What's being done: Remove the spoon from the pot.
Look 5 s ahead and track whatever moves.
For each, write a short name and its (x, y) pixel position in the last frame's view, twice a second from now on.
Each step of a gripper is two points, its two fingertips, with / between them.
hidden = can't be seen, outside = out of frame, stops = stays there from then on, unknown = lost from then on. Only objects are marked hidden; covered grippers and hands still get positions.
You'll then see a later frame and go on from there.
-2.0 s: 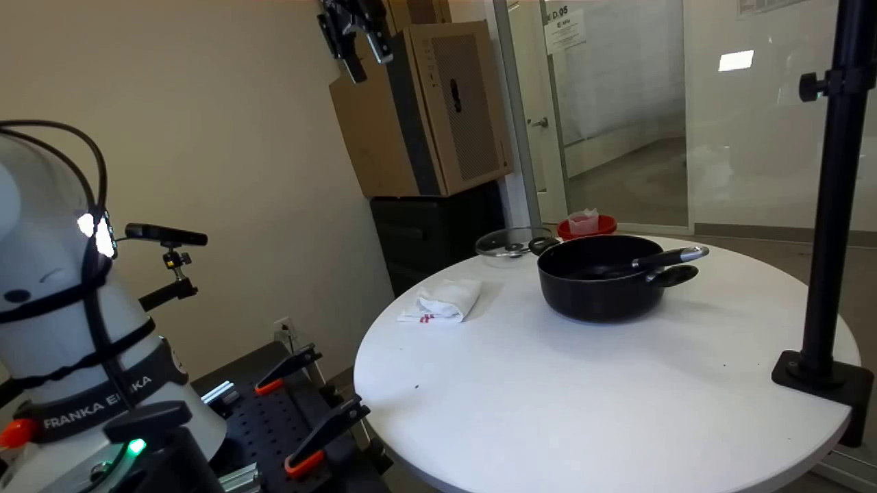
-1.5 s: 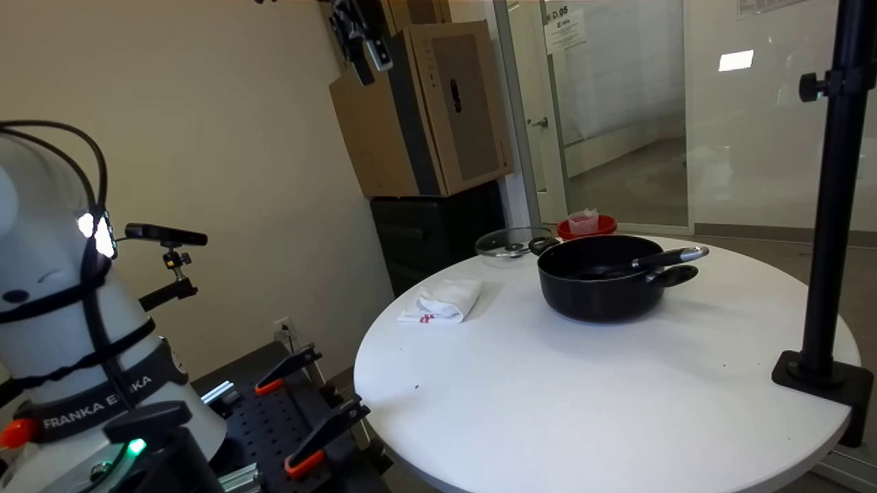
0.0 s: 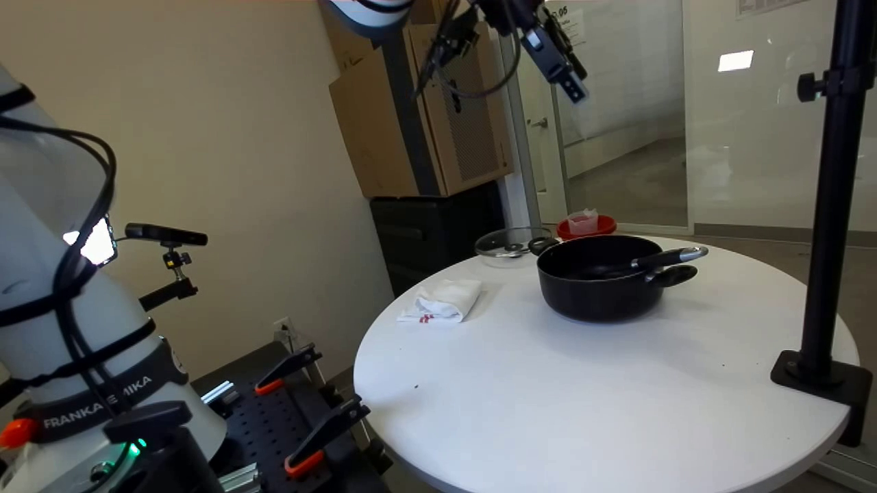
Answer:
black serving spoon with silver-tipped handle: (636, 264) (636, 264) (636, 264) (636, 264) (636, 264) (636, 264) (636, 264) (636, 263) (632, 244) (629, 225) (612, 178)
gripper: (584, 99)/(582, 80) (606, 107)/(603, 85) (685, 111)/(691, 80) (683, 172)/(701, 146) (683, 232)/(709, 211) (696, 252)/(720, 234) (682, 252)/(701, 236) (669, 262)/(685, 247) (677, 264)/(685, 255) (677, 229)/(680, 222) (672, 136)/(672, 130)

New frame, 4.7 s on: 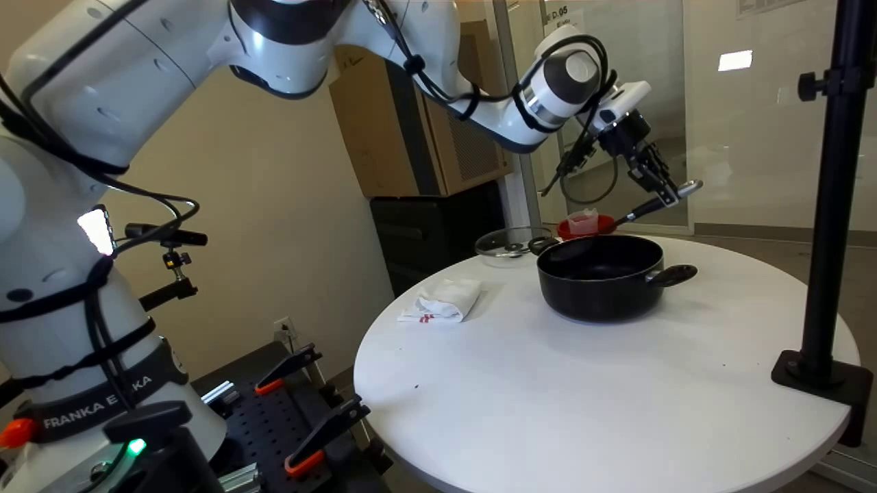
black serving spoon with silver-tipped handle: (628, 219) (598, 171) (559, 151) (569, 195) (607, 230) (584, 257) (576, 288) (541, 312) (540, 311) (539, 311) (539, 327)
gripper: (674, 204)/(676, 197) (662, 106)/(661, 100) (614, 129)/(615, 124) (626, 182)/(632, 176) (668, 206)/(672, 197) (640, 236)/(645, 227) (627, 282)/(635, 272) (584, 320)/(592, 311) (564, 335)/(574, 327) (586, 341)/(596, 333) (586, 356)/(594, 347)

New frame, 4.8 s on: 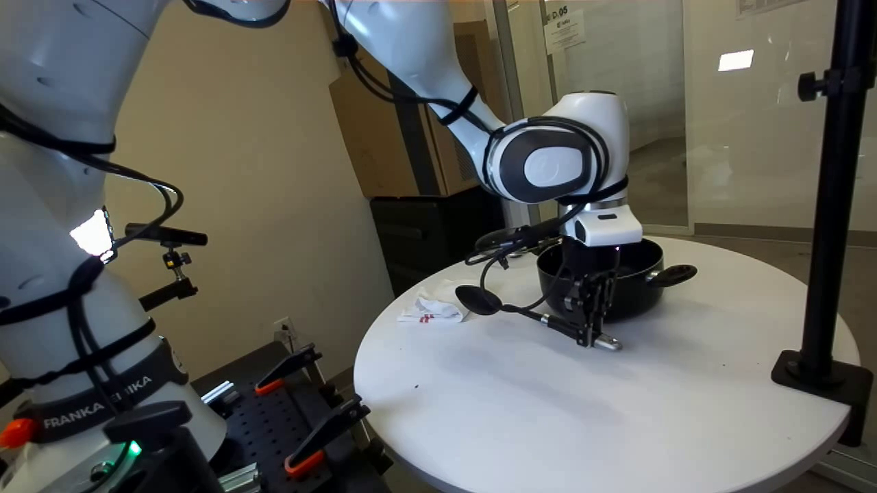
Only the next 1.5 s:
black serving spoon with silver-tipped handle: (539, 316) (540, 341) (545, 348) (545, 348)
gripper: (586, 346)/(595, 338) (588, 370)/(596, 362) (594, 377)/(611, 357) (602, 321)/(615, 298)

